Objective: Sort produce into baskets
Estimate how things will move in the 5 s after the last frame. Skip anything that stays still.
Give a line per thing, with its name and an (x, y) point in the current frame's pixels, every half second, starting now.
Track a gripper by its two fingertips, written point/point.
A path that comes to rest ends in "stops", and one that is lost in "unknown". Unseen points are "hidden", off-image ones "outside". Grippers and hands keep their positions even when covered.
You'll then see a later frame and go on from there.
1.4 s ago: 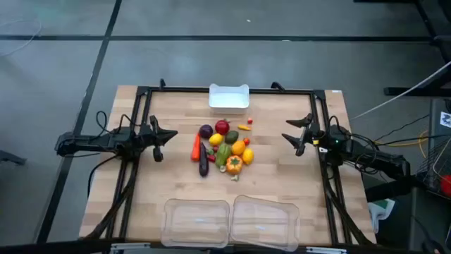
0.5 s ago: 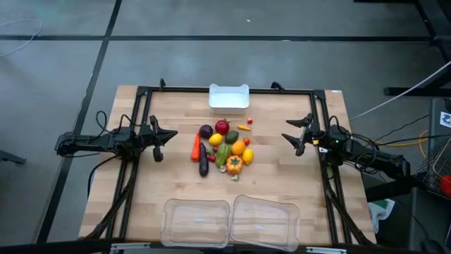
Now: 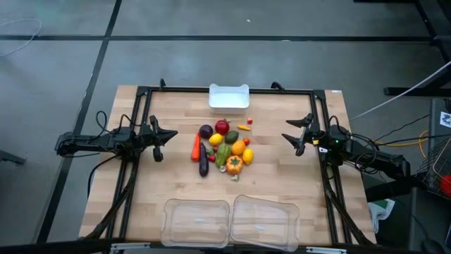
robot's left gripper: (178, 133)/(178, 133) (178, 133)/(178, 133) (178, 133)/(178, 133) (177, 128)/(177, 128) (175, 124)/(176, 128) (176, 121)/(176, 124) (183, 118)/(185, 123) (192, 123)/(196, 128) (195, 133)/(200, 136) (194, 137)/(200, 140) (193, 139)/(200, 141)

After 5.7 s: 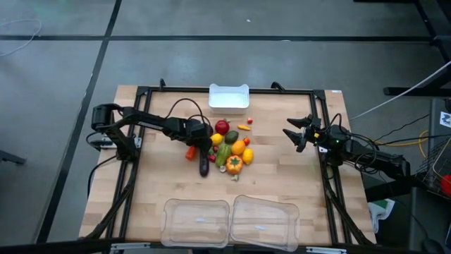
orange carrot: (193, 147) (197, 148) (197, 167) (194, 196) (199, 208) (202, 213) (205, 211) (207, 207) stops
robot's left gripper: (196, 141)/(199, 142) (202, 138)/(205, 140) (209, 162)/(211, 165) (203, 195)/(203, 199) (211, 210)/(209, 215) (211, 213)/(209, 219) (212, 211)/(209, 218) (213, 210)/(210, 219) (215, 217)/(212, 226) (225, 203)/(223, 212) (211, 169)/(216, 174)

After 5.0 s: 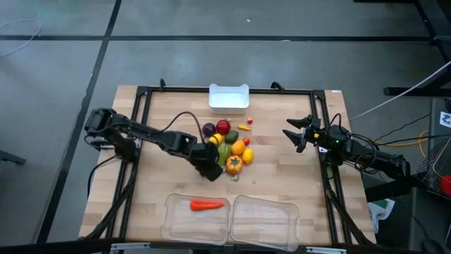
long purple eggplant: hidden (204, 160) (204, 160) (202, 161) (199, 161) (199, 159) (202, 166) (198, 196) (198, 214) (201, 225) (203, 230)
robot's left gripper: (211, 169)/(216, 174) (200, 157)/(208, 161) (202, 156)/(209, 159) (200, 153)/(208, 156) (199, 155)/(206, 158) (201, 154)/(205, 157) (208, 160)/(211, 163) (204, 197)/(205, 203) (204, 210)/(204, 216) (204, 207)/(204, 217) (206, 202)/(208, 212)

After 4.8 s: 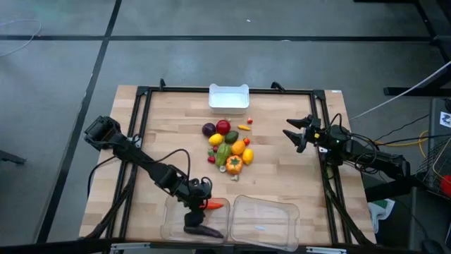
robot's left gripper: (204, 206)/(205, 216) (210, 197)/(211, 204) (216, 182)/(218, 188) (219, 175)/(220, 182) (219, 174)/(221, 180) (219, 173)/(221, 179) stops
robot's right gripper: (284, 129)/(287, 120) (281, 124)/(286, 115) (266, 114)/(273, 105) (253, 114)/(260, 106) (247, 116)/(255, 109) (245, 124)/(251, 116) (244, 134)/(249, 124) (247, 122)/(256, 115) stops

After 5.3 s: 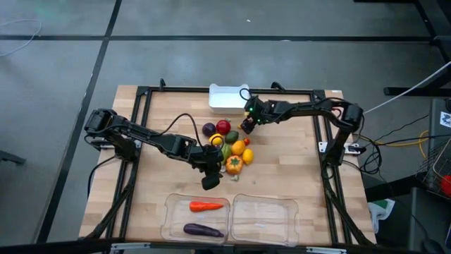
robot's right gripper: (245, 123)/(253, 115) (246, 126)/(252, 120) (246, 124)/(250, 121) (245, 119)/(248, 116) (246, 121)/(249, 118) (246, 124)/(249, 121) (246, 124)/(248, 121) (243, 118)/(245, 116) (232, 102)/(233, 100) (231, 105)/(234, 100) (238, 106)/(241, 99)

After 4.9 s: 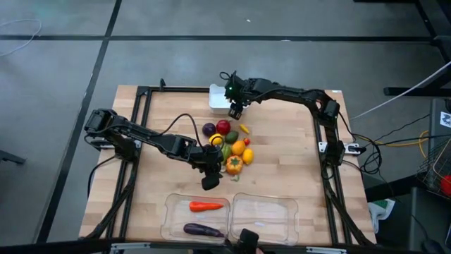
small yellow corn cob: (244, 128) (244, 128) hidden hidden hidden hidden hidden hidden hidden hidden (232, 97)
robot's left gripper: (221, 170)/(222, 177) (221, 162)/(222, 169) (212, 145)/(214, 152) (212, 144)/(214, 151) (212, 144)/(214, 151) (212, 144)/(214, 151) (212, 144)/(214, 151) (212, 144)/(214, 151) (212, 144)/(214, 151) (212, 138)/(215, 144) (212, 132)/(215, 138)
robot's right gripper: (235, 106)/(238, 99) (243, 118)/(247, 113) (242, 129)/(245, 123) (243, 130)/(246, 124) (243, 130)/(245, 127) (244, 127)/(245, 126) (232, 106)/(232, 104) (231, 97)/(232, 94) (232, 100)/(234, 93) (236, 95)/(238, 87) (247, 99)/(250, 91)

